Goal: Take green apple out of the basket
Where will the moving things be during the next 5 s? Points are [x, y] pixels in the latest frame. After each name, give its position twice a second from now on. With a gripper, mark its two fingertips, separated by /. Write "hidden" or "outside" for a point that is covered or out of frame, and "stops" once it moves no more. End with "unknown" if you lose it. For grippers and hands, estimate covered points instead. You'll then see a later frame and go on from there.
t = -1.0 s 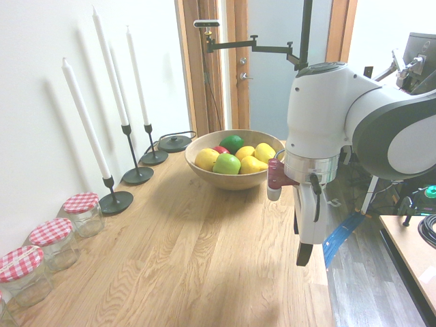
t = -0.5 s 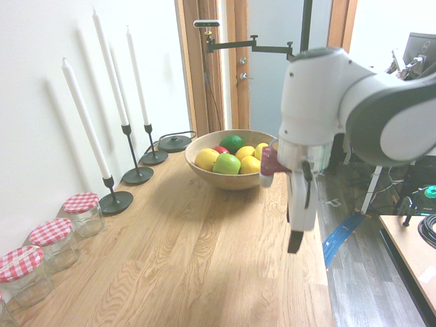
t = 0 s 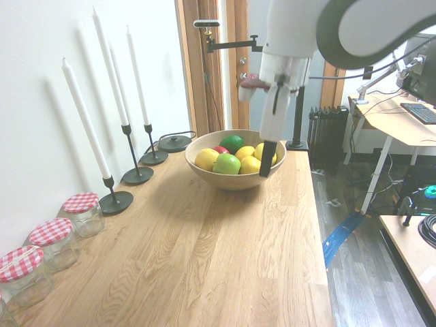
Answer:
green apple: [226, 166] [226, 166] [226, 166] [226, 166] [226, 167] [226, 167] [227, 166] [225, 159] [207, 133] [206, 163] [208, 207]
gripper: [269, 154]/[264, 171] [247, 131]/[238, 143] [227, 136]/[216, 148] [234, 148]/[223, 159] [234, 153]/[225, 165] [229, 158]/[220, 169] [232, 157]/[223, 167] [229, 151]/[222, 159] [212, 117]/[205, 124] [204, 164]/[198, 179] [212, 210]/[207, 228]

